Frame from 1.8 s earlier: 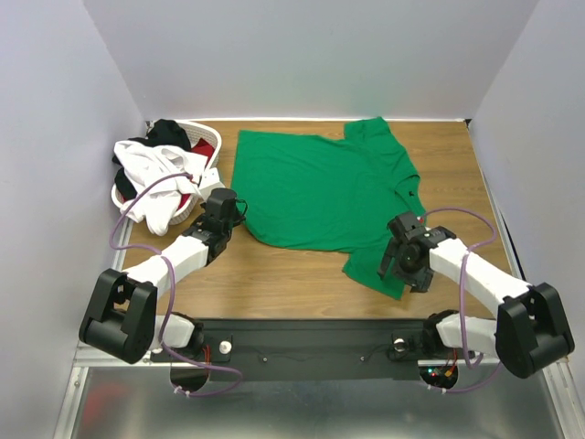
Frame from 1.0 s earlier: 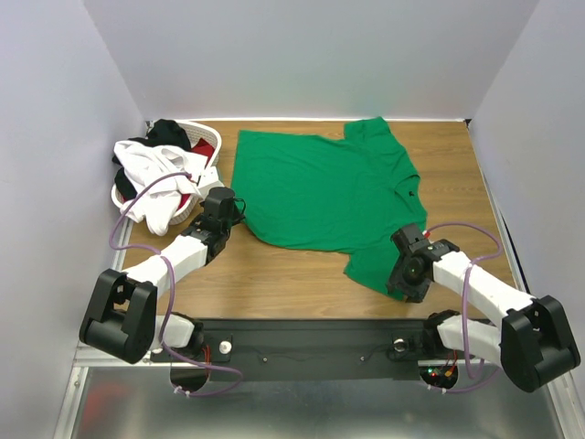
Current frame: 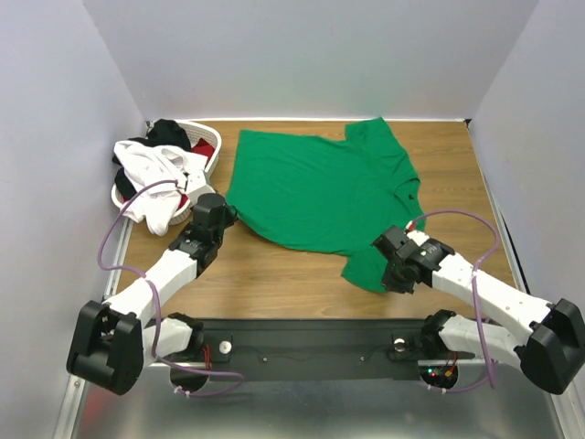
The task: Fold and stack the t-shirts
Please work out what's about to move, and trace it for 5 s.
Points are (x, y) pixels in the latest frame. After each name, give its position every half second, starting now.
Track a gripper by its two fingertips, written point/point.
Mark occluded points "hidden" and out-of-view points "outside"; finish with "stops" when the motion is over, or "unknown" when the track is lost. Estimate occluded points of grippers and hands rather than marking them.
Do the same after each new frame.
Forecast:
green t-shirt: (331, 198) (330, 193) (328, 184) (327, 179) (327, 176) (326, 174) stops
robot's left gripper: (227, 207)/(227, 207) (222, 208)/(222, 208) (229, 176)/(229, 176) (229, 162)/(229, 162) (226, 161)/(226, 161) (227, 159)/(227, 159) (227, 154)/(227, 154) (220, 148)/(245, 138) (271, 152)/(297, 148) (312, 179)/(337, 180) (307, 197)/(331, 197)
robot's right gripper: (389, 287)/(389, 287) (384, 247)/(384, 247) (385, 212)/(385, 212) (388, 186)/(388, 186) (395, 182)/(395, 182) (396, 175)/(396, 175) (399, 175)/(399, 175) (388, 164)/(408, 171) (367, 176)/(390, 181) (353, 189)/(375, 194) (350, 180)/(370, 184)

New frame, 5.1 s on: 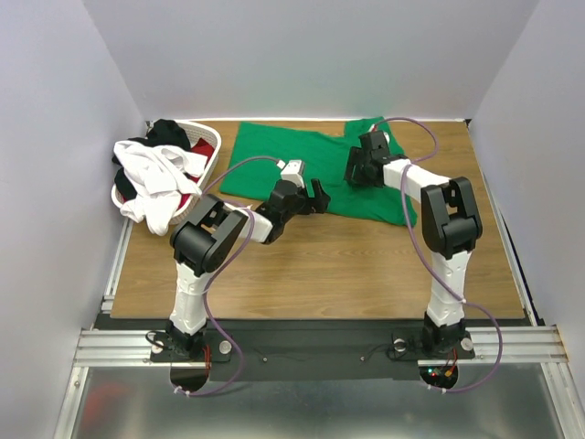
green t-shirt: (324, 172) (324, 173) (324, 173) (325, 175) (327, 179) (330, 183) (331, 191) (331, 195) (330, 199) (330, 207) (330, 217)
robot's left gripper: (307, 197)/(331, 198) (307, 200)/(330, 201) (308, 202)/(332, 203) (284, 183)/(308, 181) (280, 201)/(304, 199) (281, 211)/(305, 209) (285, 233)/(309, 231) (279, 202)/(307, 200) (274, 220)/(301, 219) (272, 235)/(300, 234) (265, 240)/(295, 240)
robot's right gripper: (349, 177)/(370, 182) (351, 155)/(372, 160) (359, 164)/(382, 169) (367, 200)/(390, 206) (372, 208)/(395, 214) (379, 218)/(403, 225) (386, 224)/(413, 231) (374, 200)/(402, 206) (368, 224)/(395, 229) (366, 243)/(393, 249) (365, 247)/(393, 254)

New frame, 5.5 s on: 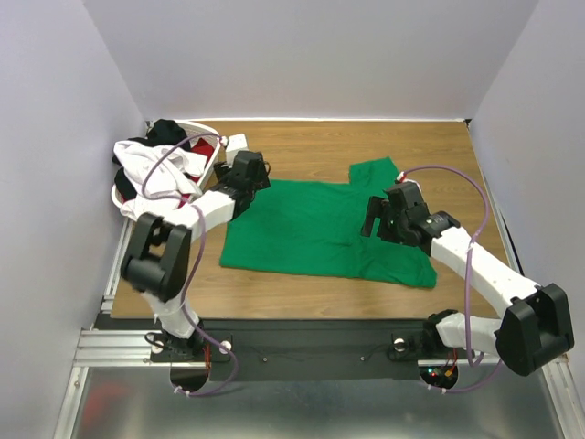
robot's left gripper: (232, 182)/(259, 175) (222, 173)/(245, 166) (228, 178)/(246, 174) (234, 179)/(240, 177) (239, 178)/(239, 178) (239, 178)/(239, 178) (239, 178)/(239, 178) (239, 178)/(239, 178) (238, 177)/(238, 177) (232, 178)/(232, 178) (227, 189)/(227, 189)
robot's right gripper: (364, 230)/(393, 236) (363, 227)/(392, 233) (363, 228)/(392, 234) (362, 225)/(391, 231) (378, 167)/(404, 176) (382, 159)/(404, 166) (384, 159)/(399, 163) (392, 161)/(392, 161) (398, 165)/(398, 165) (402, 181)/(402, 181) (412, 192)/(412, 192)

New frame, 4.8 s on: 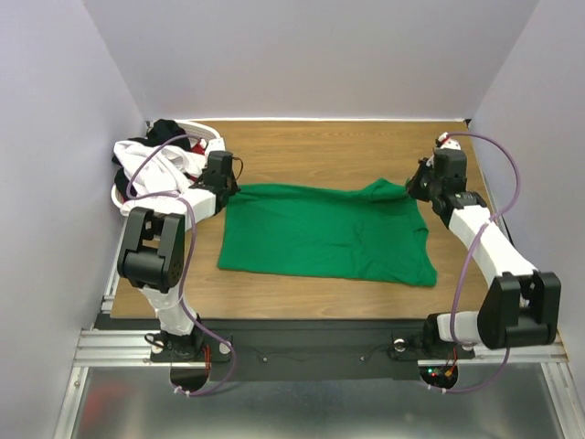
green t-shirt: (328, 233) (327, 241) (327, 243) stops
robot's left gripper: (228, 185)/(228, 185) (227, 190)/(227, 190) (228, 201)/(228, 201) (209, 207)/(237, 200) (248, 196)/(276, 193) (253, 198)/(281, 195) stops
robot's right gripper: (409, 185)/(409, 185) (415, 206)/(415, 206) (421, 213)/(421, 213) (411, 215)/(433, 223) (385, 211)/(405, 217) (368, 216)/(385, 219) (355, 235)/(370, 237) (348, 252)/(364, 253) (350, 249)/(367, 250) (357, 238)/(374, 241) (361, 244)/(375, 246)

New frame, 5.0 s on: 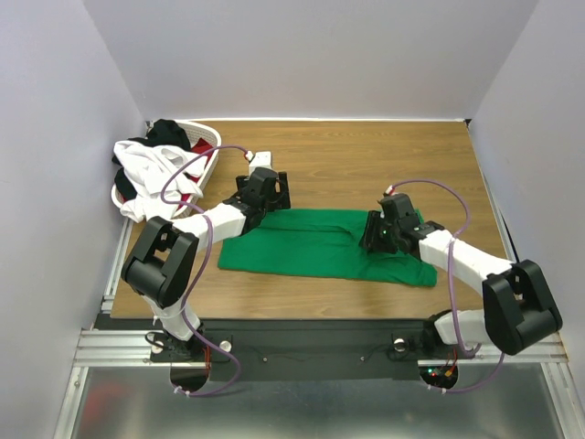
robot's right gripper: (361, 244)/(374, 246) (352, 242)/(362, 243) (337, 260)/(350, 259) (333, 256)/(355, 255) (360, 233)/(385, 237) (361, 249)/(386, 253) (360, 260)/(383, 265) (343, 221)/(367, 223) (327, 213)/(349, 214) (320, 216)/(340, 217) (311, 229)/(331, 228)

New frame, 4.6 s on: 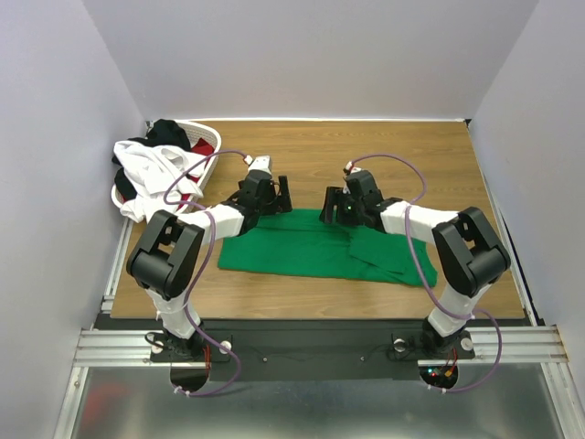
green t-shirt: (327, 246) (325, 247) (324, 247) (324, 247) (324, 247) (324, 247) (324, 247) (329, 241) (334, 233) (340, 223) (345, 213)
robot's left gripper: (264, 203)/(291, 201) (265, 208)/(291, 206) (263, 207)/(289, 204) (258, 217)/(285, 215) (253, 227)/(280, 224) (248, 233)/(276, 230) (255, 223)/(282, 220) (255, 225)/(282, 221) (256, 233)/(282, 226) (261, 249)/(286, 242) (273, 234)/(301, 232)
robot's right gripper: (319, 219)/(339, 220) (311, 230)/(331, 230) (314, 235)/(334, 234) (314, 242)/(335, 241) (315, 242)/(335, 241) (319, 237)/(342, 235) (352, 222)/(378, 226) (375, 222)/(400, 230) (378, 191)/(401, 200) (372, 160)/(394, 169) (371, 154)/(395, 160)

